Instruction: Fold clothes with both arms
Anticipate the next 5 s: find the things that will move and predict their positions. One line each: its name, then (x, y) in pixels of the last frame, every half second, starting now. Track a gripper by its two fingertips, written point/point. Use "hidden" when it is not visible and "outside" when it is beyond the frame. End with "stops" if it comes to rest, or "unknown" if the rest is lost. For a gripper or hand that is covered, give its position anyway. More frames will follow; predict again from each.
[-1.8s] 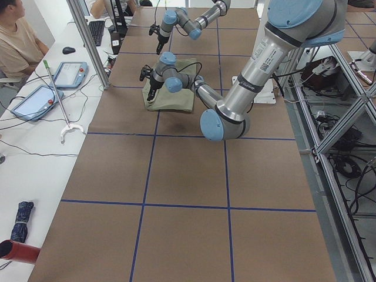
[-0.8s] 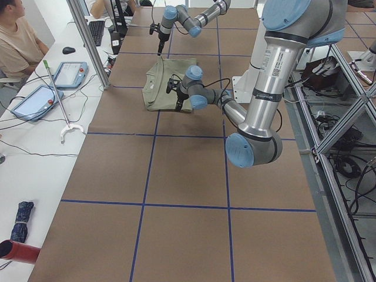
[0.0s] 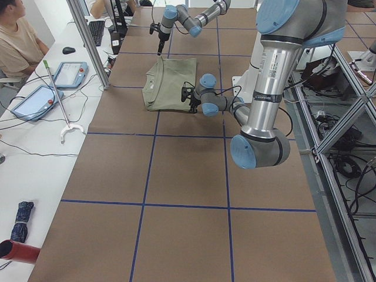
olive green shirt: (171, 85) (171, 85) (170, 87) (169, 89) (163, 94) (157, 99) (153, 101) stops
robot's left gripper: (190, 113)/(191, 106) (191, 113)/(191, 107) (191, 110)/(191, 110) (179, 116)/(179, 115) (146, 123)/(146, 123) (120, 125)/(121, 124) (120, 120)/(123, 115) (127, 117)/(133, 107) stops
robot's right gripper: (159, 55)/(161, 48) (159, 55)/(161, 48) (159, 55)/(161, 48) (159, 55)/(161, 48) (160, 56)/(162, 48) (160, 56)/(162, 49) (162, 63)/(165, 56) (162, 75)/(166, 70) (166, 80)/(169, 76) stops

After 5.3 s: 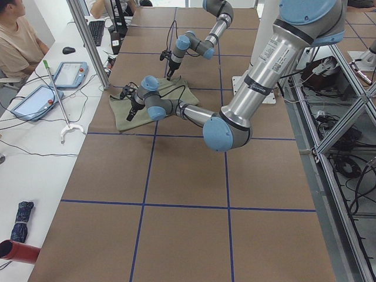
olive green shirt: (152, 102) (163, 97) (173, 91) (175, 90) stops
robot's right gripper: (168, 80)/(168, 80) (176, 78)/(176, 78) (199, 72)/(199, 72) (202, 72)/(203, 69) (197, 77)/(196, 69) (197, 83)/(195, 75) (195, 83)/(194, 77) (195, 82)/(194, 76) (195, 82)/(193, 76) (192, 81)/(190, 75) (191, 82)/(190, 76)

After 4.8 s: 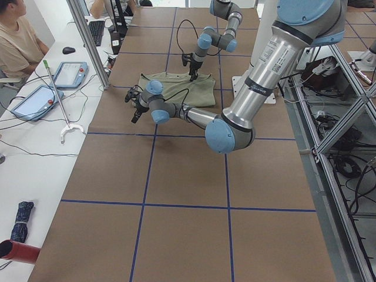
robot's right gripper: (191, 81)/(190, 76) (190, 82)/(189, 77) (190, 81)/(189, 76) (191, 73)/(190, 69) (192, 68)/(191, 65) (188, 74)/(187, 70) (184, 78)/(183, 75) (183, 78)/(183, 75) (183, 76)/(183, 76) (185, 70)/(185, 70) (186, 72)/(185, 66)

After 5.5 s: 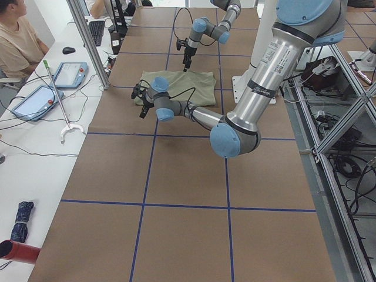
robot's left gripper: (141, 116)/(147, 104) (172, 109)/(175, 96) (204, 108)/(203, 95) (214, 105)/(211, 94) (215, 105)/(211, 95) (214, 105)/(211, 96) (213, 105)/(211, 99) (212, 101)/(212, 101) stops
robot's right gripper: (185, 72)/(184, 64) (192, 66)/(194, 62) (198, 66)/(201, 64) (199, 67)/(202, 64) (199, 67)/(202, 65) (199, 67)/(202, 65) (199, 67)/(202, 65) (203, 70)/(207, 68) (209, 76)/(214, 73) (207, 77)/(212, 73) (207, 78)/(212, 74)

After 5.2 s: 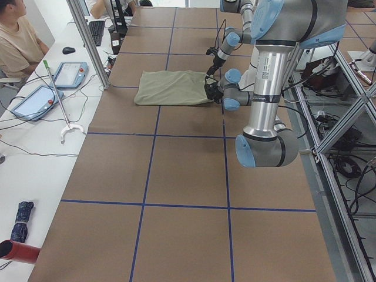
olive green shirt: (176, 88) (176, 88) (176, 88) (179, 87) (190, 86) (197, 87) (192, 89) (190, 90) stops
robot's left gripper: (212, 99)/(212, 99) (212, 99)/(212, 98) (212, 98)/(212, 98) (214, 92)/(214, 91) (226, 72)/(225, 72) (218, 76)/(218, 75) (197, 84)/(197, 84) (184, 92)/(184, 91) (180, 98)/(179, 97) (179, 98)/(179, 96) (177, 100)/(178, 89)
robot's right gripper: (206, 79)/(212, 75) (206, 80)/(211, 77) (206, 80)/(208, 79) (207, 73)/(208, 72) (220, 54)/(221, 53) (211, 59)/(212, 58) (194, 65)/(194, 65) (184, 71)/(185, 71) (180, 75)/(181, 75) (178, 76)/(180, 74) (181, 78)/(186, 73)

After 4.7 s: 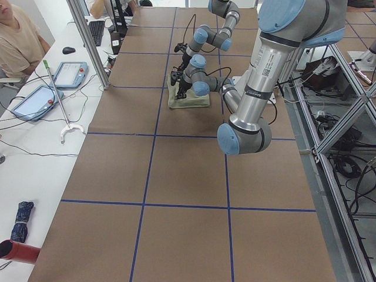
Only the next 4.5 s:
robot's left gripper: (178, 98)/(178, 94) (177, 100)/(178, 88) (177, 100)/(178, 88) (177, 100)/(178, 88) (179, 100)/(180, 89) (186, 105)/(187, 94) (174, 110)/(175, 100) (150, 118)/(152, 108) (144, 112)/(149, 102) (138, 132)/(149, 121)
robot's right gripper: (178, 76)/(180, 73) (184, 80)/(188, 74) (186, 85)/(188, 77) (165, 76)/(168, 67) (154, 69)/(156, 60) (153, 70)/(155, 61) (153, 70)/(155, 61) (154, 70)/(156, 61) (155, 58)/(155, 50) (158, 23)/(156, 16)

